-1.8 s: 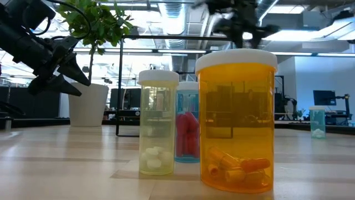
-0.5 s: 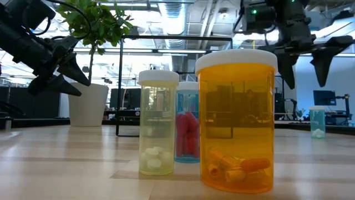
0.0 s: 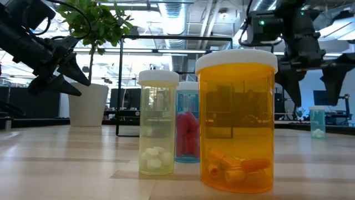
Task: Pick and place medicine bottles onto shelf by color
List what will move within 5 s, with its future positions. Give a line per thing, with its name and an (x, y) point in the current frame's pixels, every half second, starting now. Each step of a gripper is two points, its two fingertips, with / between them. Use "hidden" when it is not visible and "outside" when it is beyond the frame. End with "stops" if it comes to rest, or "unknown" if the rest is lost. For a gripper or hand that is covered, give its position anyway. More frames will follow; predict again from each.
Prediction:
robot's right gripper: (301, 114)/(340, 112) (300, 125)/(336, 125) (301, 125)/(329, 125) (303, 124)/(317, 125) (285, 114)/(298, 115) (255, 104)/(264, 104) (222, 91)/(231, 91) (204, 93)/(213, 94) (196, 93)/(205, 93) (194, 100)/(202, 100) (193, 100)/(201, 101)

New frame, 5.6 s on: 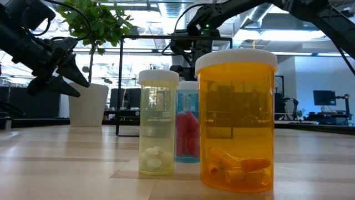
robot's right gripper: (191, 100)/(199, 101) (192, 100)/(200, 101) (193, 101)/(201, 101) (193, 101)/(201, 101) (191, 101)/(203, 101) (193, 98)/(207, 99) (200, 76)/(216, 77) (221, 55)/(238, 55) (282, 60)/(309, 59) outside outside

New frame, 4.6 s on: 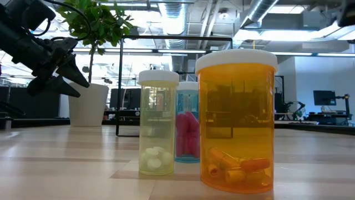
robot's right gripper: outside outside outside outside outside (351, 111)/outside (261, 92)/(273, 91) (222, 84)/(233, 84) (199, 87)/(209, 88) (188, 95)/(198, 97) (182, 94)/(190, 96)

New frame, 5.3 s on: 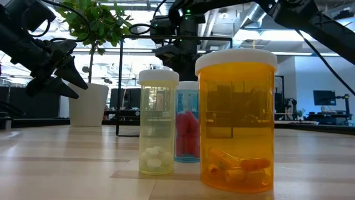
robot's right gripper: (184, 94)/(190, 96) (187, 95)/(193, 96) (186, 100)/(191, 101) (185, 100)/(190, 101) (183, 100)/(187, 101) (180, 100)/(185, 101) (179, 101)/(184, 102) (177, 101)/(181, 102) (177, 100)/(182, 102) (175, 100)/(181, 102) (176, 94)/(183, 95)

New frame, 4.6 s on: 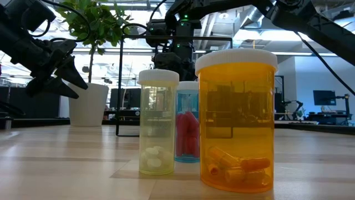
robot's right gripper: (176, 100)/(182, 102) (177, 88)/(185, 90) (198, 60)/(208, 62) (264, 60)/(275, 59) outside outside outside outside outside outside outside

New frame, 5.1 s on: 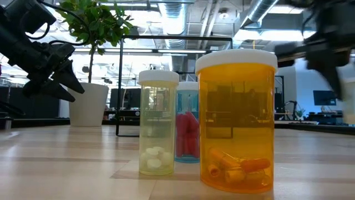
robot's right gripper: (346, 110)/outside (270, 97)/(283, 96) (234, 93)/(244, 92) (204, 98)/(213, 98) (199, 102)/(208, 102) (196, 104)/(205, 104) (195, 104)/(207, 105) (195, 92)/(210, 93) (209, 47)/(224, 51) (236, 10)/(249, 14) outside

